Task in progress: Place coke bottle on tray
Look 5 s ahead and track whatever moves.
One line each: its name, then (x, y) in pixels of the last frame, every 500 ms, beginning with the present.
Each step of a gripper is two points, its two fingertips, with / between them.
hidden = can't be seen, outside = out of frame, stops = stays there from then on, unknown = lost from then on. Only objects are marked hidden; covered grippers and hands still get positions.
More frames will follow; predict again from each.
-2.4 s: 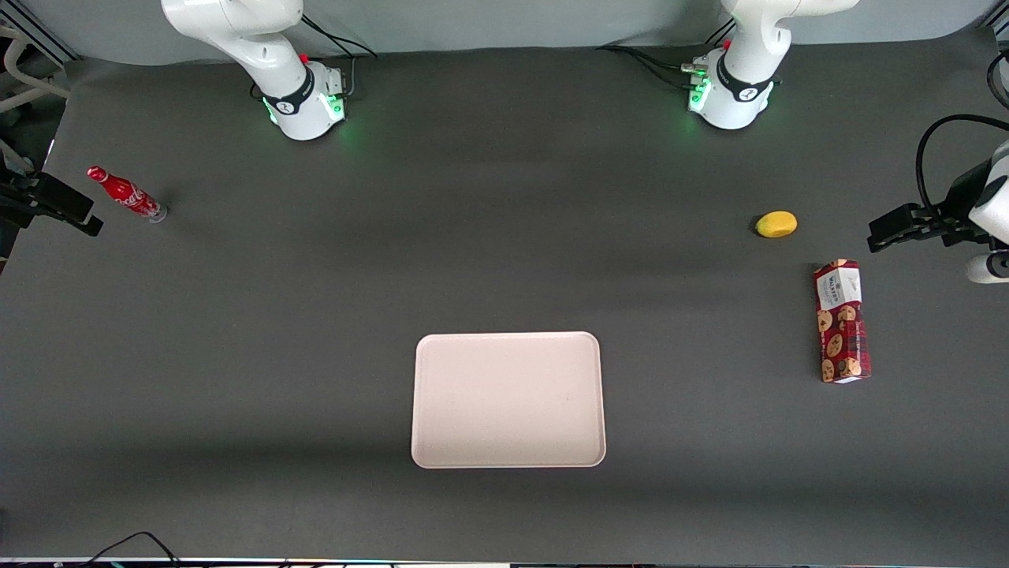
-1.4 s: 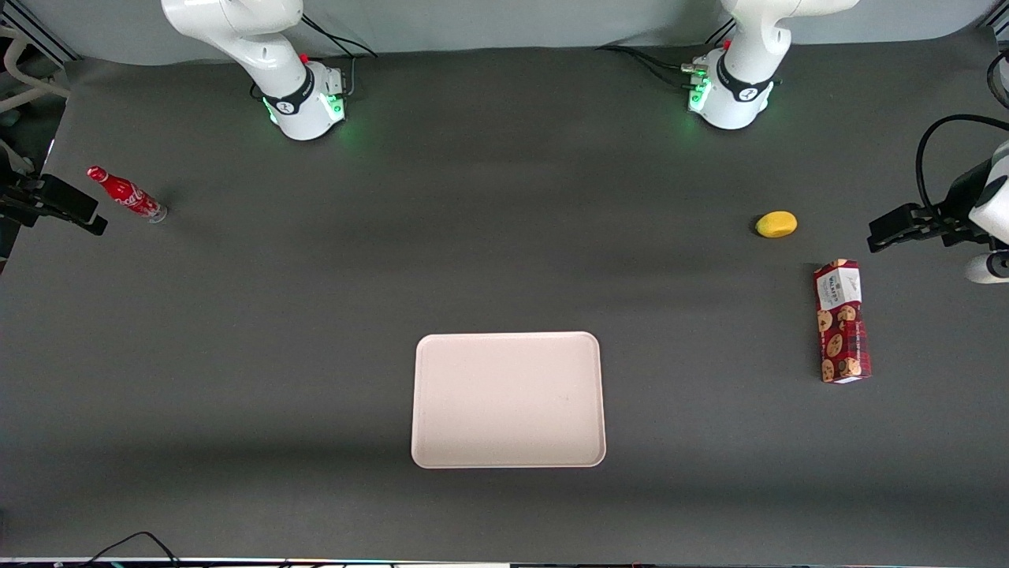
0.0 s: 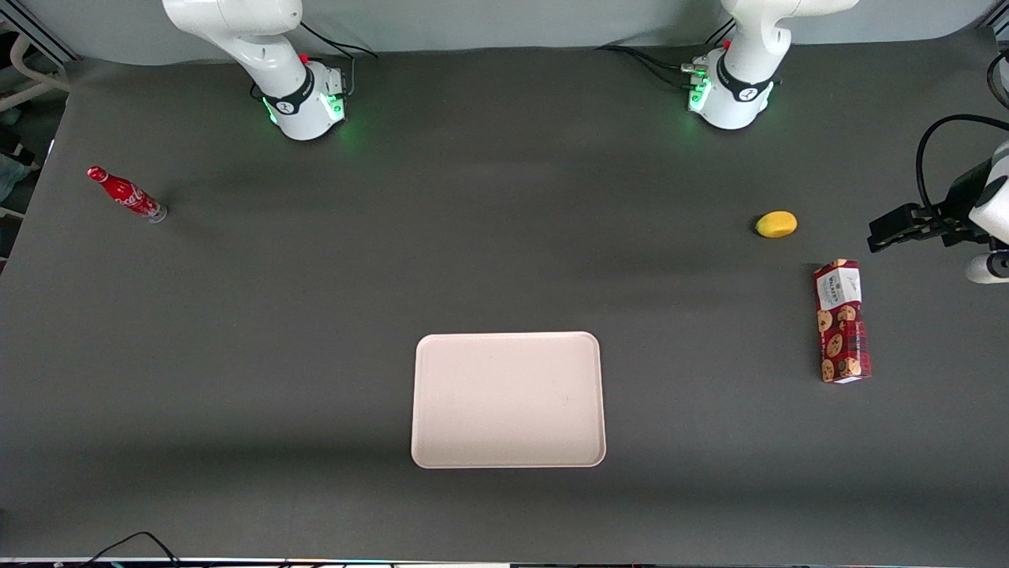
red coke bottle: (131, 196) (131, 196) (131, 196) (131, 196) (131, 196) (131, 196) (131, 196) (131, 196) (137, 196) (153, 196) (168, 197)
left gripper: outside (54, 150)/(58, 144) (76, 156)/(80, 150) (95, 162)/(100, 155) (102, 168)/(108, 162) (107, 178)/(114, 172) (109, 182)/(115, 176) (106, 184)/(111, 178) (108, 184)/(113, 178) (121, 183)/(126, 176) (133, 181)/(139, 173)

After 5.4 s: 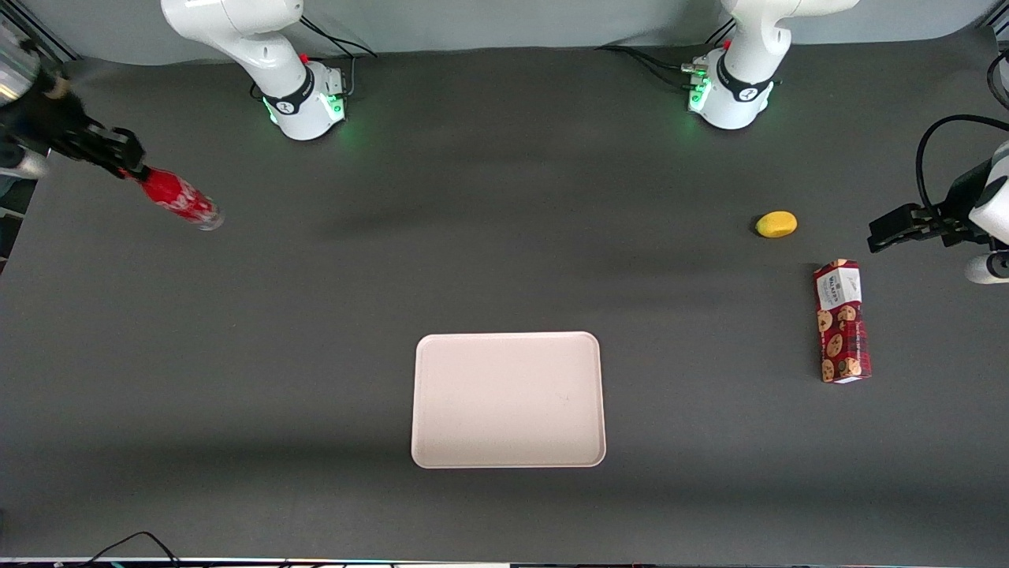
red coke bottle: (180, 197) (296, 263) (379, 318) (410, 355) (424, 375) (430, 384) (435, 393) stops
left gripper: (142, 180)/(148, 172) (268, 253)/(274, 243) (357, 310)/(363, 300) (396, 355)/(402, 345) (415, 377)/(421, 368) (423, 388)/(429, 378) (431, 398)/(437, 389) (426, 398)/(434, 387) (365, 363)/(372, 349) (240, 302)/(244, 287) (191, 229)/(194, 214)

